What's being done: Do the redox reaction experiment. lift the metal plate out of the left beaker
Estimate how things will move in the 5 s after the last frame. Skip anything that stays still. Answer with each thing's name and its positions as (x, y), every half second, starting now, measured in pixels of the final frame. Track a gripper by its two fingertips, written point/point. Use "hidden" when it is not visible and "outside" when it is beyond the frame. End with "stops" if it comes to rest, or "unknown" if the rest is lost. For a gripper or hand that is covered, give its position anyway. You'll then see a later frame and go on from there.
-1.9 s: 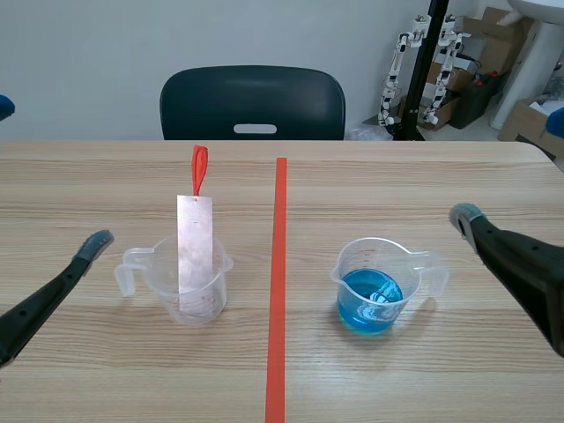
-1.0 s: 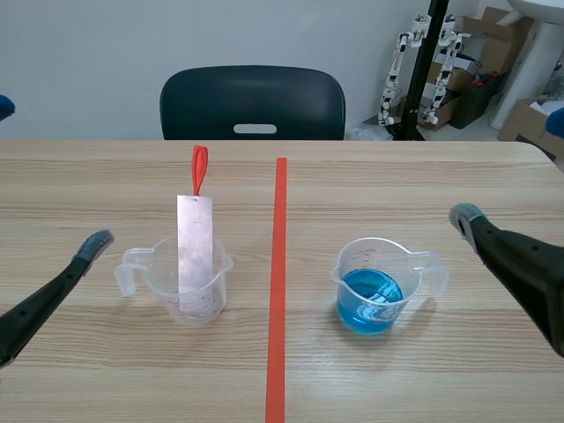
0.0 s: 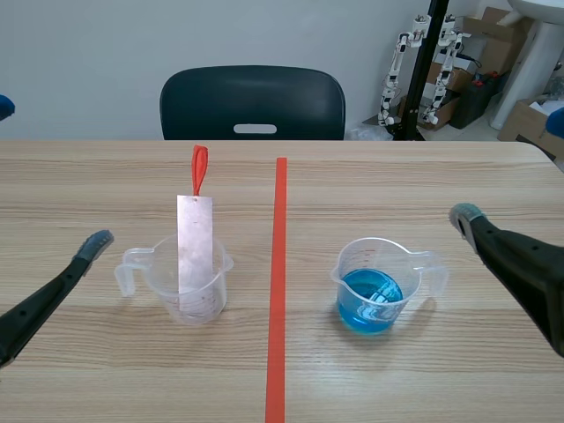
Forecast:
robot's left gripper: (6, 119)/(96, 229) (6, 119)/(96, 229) (6, 119)/(96, 229) (6, 119)/(96, 229) (6, 119)/(96, 229) (6, 119)/(96, 229) (6, 118)/(96, 228) (4, 116)/(96, 225) outside/(47, 276) outside outside
robot's right gripper: (474, 210)/outside (461, 187)/(543, 103) (451, 151)/(513, 88) (407, 161)/(462, 112) (362, 162)/(414, 123) (317, 162)/(367, 125) (275, 191)/(322, 158) (236, 187)/(283, 158) (209, 203)/(256, 176) (179, 211)/(229, 183) (179, 218)/(219, 196)

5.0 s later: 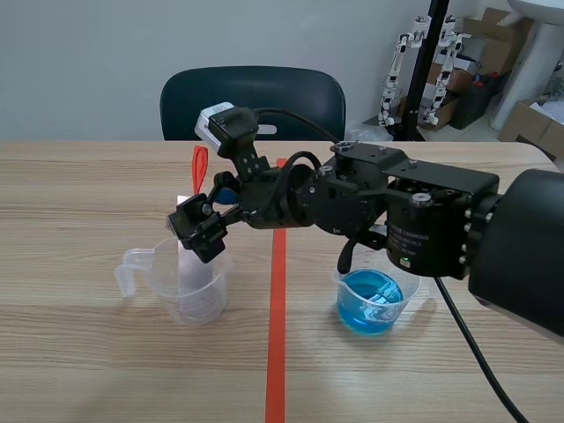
metal plate with red loop: (196, 254) (195, 254) (187, 256) (181, 259) (164, 236) (148, 192) (152, 157) (150, 155) stops
robot's left gripper: outside (10, 403)/outside (27, 369)/(98, 401) (28, 356)/(99, 388) (27, 356)/(99, 388) (27, 356)/(99, 388) (27, 356)/(99, 388) (24, 355)/(96, 388) (22, 350)/(93, 384) stops
robot's right gripper: (179, 218)/(219, 196) (198, 209)/(205, 205) (185, 212)/(186, 211) (169, 219)/(169, 219) (165, 212)/(165, 211) (136, 149)/(137, 148) (147, 101)/(147, 100) (141, 103)/(141, 103) stops

